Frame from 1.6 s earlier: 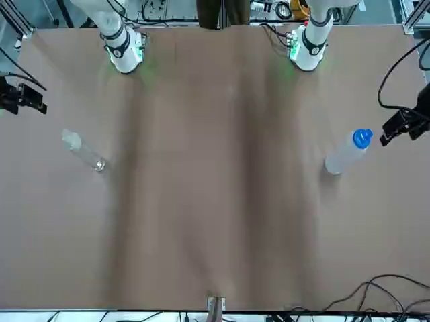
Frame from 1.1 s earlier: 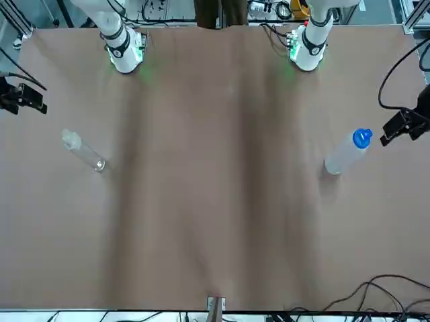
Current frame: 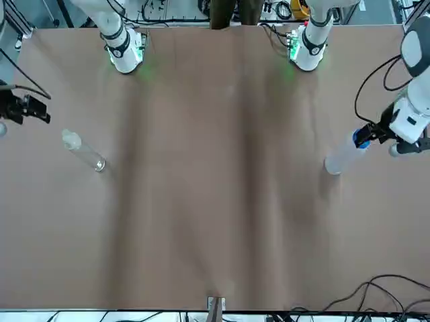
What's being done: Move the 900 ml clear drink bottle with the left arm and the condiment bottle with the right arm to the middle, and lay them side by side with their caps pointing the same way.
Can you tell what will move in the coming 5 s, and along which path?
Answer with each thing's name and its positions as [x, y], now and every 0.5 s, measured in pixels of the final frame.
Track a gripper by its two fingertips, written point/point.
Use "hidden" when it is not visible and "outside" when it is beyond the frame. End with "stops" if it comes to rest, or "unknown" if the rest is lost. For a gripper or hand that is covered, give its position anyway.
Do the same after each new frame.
translucent bottle with blue cap: [347, 153] [347, 153] [347, 153] [347, 153] [347, 153] [348, 155] [352, 160] [349, 165] [335, 175] [300, 190] [275, 198]
slim clear bottle with white cap: [84, 151] [84, 151] [84, 151] [84, 151] [84, 151] [84, 151] [84, 151] [84, 151] [88, 153] [100, 155] [128, 159]
left gripper: [49, 123]/[50, 115] [59, 131]/[61, 123] [70, 139]/[72, 131] [71, 139]/[73, 131] [73, 140]/[75, 132] [73, 140]/[75, 133] [74, 140]/[76, 134] [73, 141]/[75, 134] [75, 142]/[78, 136] [89, 144]/[93, 138] [120, 144]/[125, 139]
right gripper: [354, 140]/[357, 148] [353, 137]/[356, 145] [353, 133]/[355, 141] [350, 136]/[353, 144] [349, 139]/[351, 146] [352, 141]/[355, 149] [358, 146]/[361, 154] [360, 153]/[364, 163] [348, 166]/[354, 176] [312, 182]/[318, 192] [284, 190]/[290, 203]

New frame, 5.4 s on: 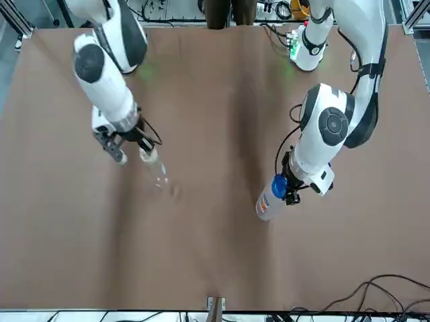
slim clear bottle with white cap: [154, 168] [174, 174] [186, 167] [186, 159] stops
left gripper: [146, 153]/[153, 148] [167, 167]/[174, 162] [180, 165]/[187, 161] [183, 164]/[189, 160] [183, 165]/[190, 161] [184, 166]/[191, 162] [184, 161]/[191, 156] [183, 149]/[190, 145] [181, 140]/[188, 137] [175, 141]/[184, 137] [171, 149]/[180, 144]
right gripper: [282, 189]/[288, 203] [284, 194]/[291, 208] [291, 199]/[297, 209] [296, 191]/[302, 198] [290, 173]/[294, 182] [288, 165]/[293, 173] [284, 166]/[293, 175] [277, 173]/[287, 182] [273, 179]/[283, 188] [269, 186]/[280, 195] [268, 188]/[279, 198]

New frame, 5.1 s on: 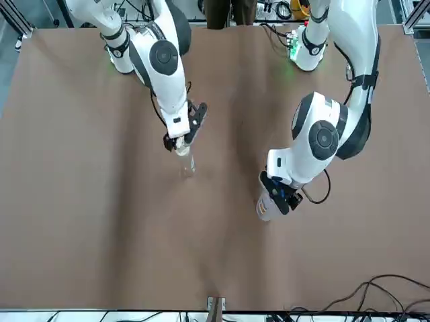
translucent bottle with blue cap: [271, 201] [271, 201] [271, 201] [271, 201] [266, 196] [259, 188] [253, 182] [249, 179] stops
left gripper: [170, 152]/[179, 146] [173, 158]/[180, 149] [177, 158]/[182, 148] [181, 157]/[184, 146] [180, 155]/[184, 146] [176, 154]/[183, 147] [174, 152]/[183, 147] [174, 151]/[184, 147] [179, 150]/[189, 146] [181, 153]/[191, 149] [183, 156]/[193, 152]
right gripper: [268, 188]/[279, 198] [269, 190]/[280, 199] [270, 190]/[280, 199] [271, 189]/[281, 198] [266, 185]/[276, 193] [256, 178]/[267, 185] [248, 173]/[260, 178] [243, 170]/[255, 174] [241, 168]/[254, 173] [250, 167]/[261, 173] [259, 166]/[268, 173]

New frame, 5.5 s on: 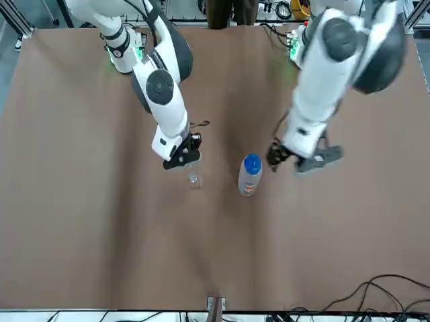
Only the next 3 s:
left gripper: [185, 159]/[196, 156] [188, 164]/[198, 161] [188, 163]/[200, 159] [186, 159]/[198, 154] [156, 149]/[165, 142] [89, 131]/[91, 123] [62, 120]/[64, 112]
right gripper: [268, 164]/[275, 172] [327, 165]/[331, 175] [354, 165]/[358, 174] [369, 156]/[373, 165] [365, 146]/[368, 154] stops

